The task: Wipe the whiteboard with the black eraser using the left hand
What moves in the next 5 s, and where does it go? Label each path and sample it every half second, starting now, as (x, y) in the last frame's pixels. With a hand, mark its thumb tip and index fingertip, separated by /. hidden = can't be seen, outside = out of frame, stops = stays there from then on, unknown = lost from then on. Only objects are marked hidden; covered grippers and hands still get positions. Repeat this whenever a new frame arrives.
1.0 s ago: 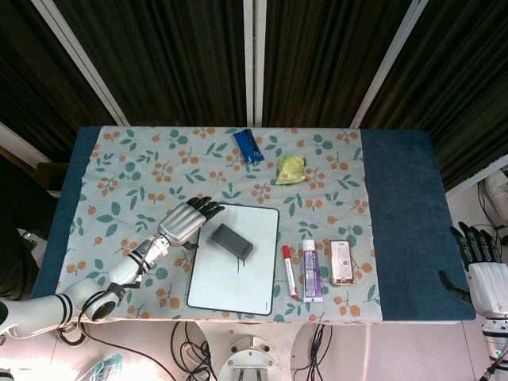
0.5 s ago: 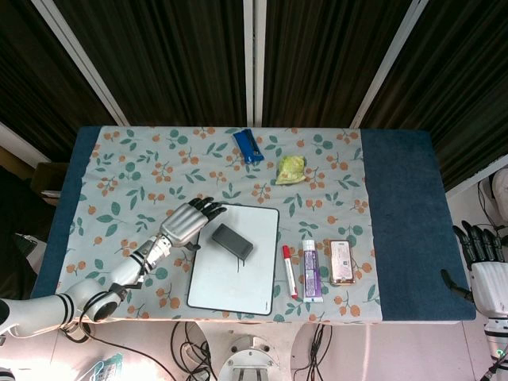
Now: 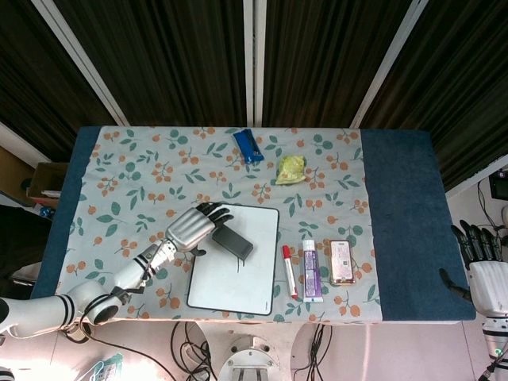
black eraser: (233, 242) (233, 242) (232, 246) (236, 248) (235, 270) (235, 270) (238, 249) (234, 224) (232, 227) (237, 260) (239, 259)
left robot hand: (206, 252)/(233, 217) (216, 256)/(241, 229) (224, 255)/(241, 235) (229, 256)/(243, 236) (227, 277)/(243, 258) (228, 277)/(244, 258) (232, 257)/(244, 237) (230, 233)/(237, 212) (228, 237)/(235, 215) (231, 269)/(242, 249) (234, 268)/(244, 248)

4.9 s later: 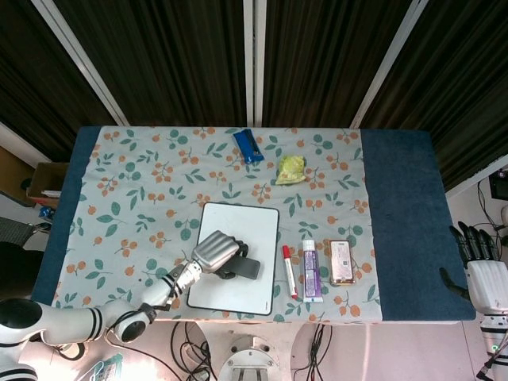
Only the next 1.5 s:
black eraser: (240, 266) (236, 233) (224, 210) (192, 210)
left robot hand: (234, 275)/(245, 255) (232, 242)/(239, 222) (222, 220)/(225, 199) (190, 221)/(192, 199)

